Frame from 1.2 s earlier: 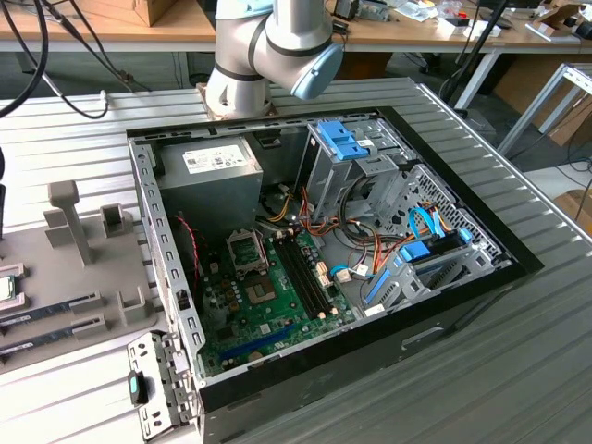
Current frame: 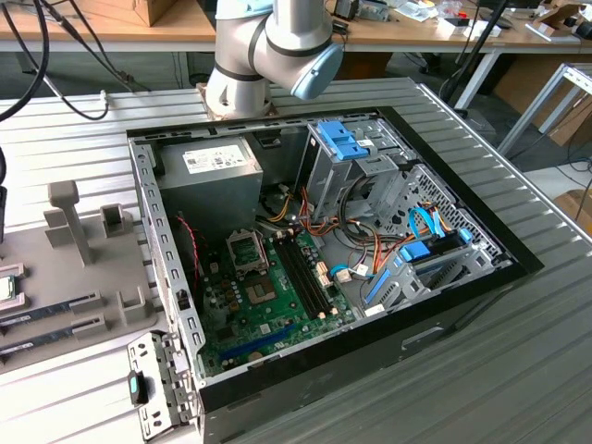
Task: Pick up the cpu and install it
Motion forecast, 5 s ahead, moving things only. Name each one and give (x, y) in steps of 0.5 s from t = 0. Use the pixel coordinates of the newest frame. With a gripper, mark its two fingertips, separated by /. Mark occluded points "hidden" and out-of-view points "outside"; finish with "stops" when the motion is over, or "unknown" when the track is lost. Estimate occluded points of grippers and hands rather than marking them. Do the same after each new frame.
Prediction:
gripper: outside outside outside outside outside outside outside outside outside stops

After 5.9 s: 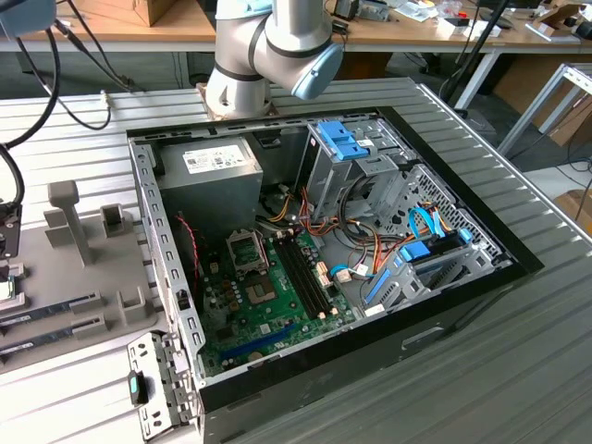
gripper: (3, 279)/outside (4, 279)/outside (6, 280)/outside (7, 281)/outside (8, 282)/outside (11, 281)/outside (13, 282)/outside (13, 283)/outside stops

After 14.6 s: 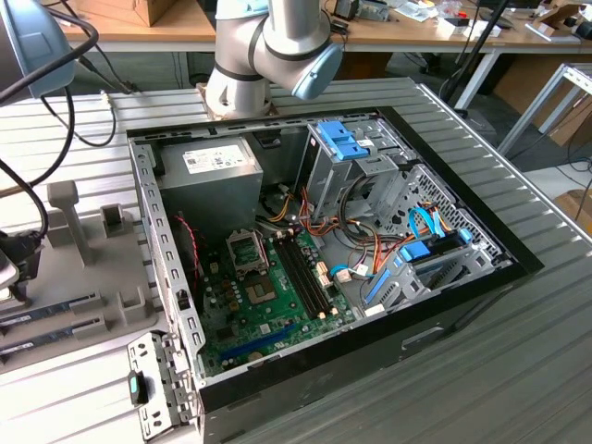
gripper: (22, 298)/outside (23, 298)/outside (23, 298)/outside (23, 299)/outside (24, 299)/outside (24, 300)/outside (24, 300)/outside (24, 299)/outside (19, 287)/outside (22, 284)/outside (24, 283)/outside

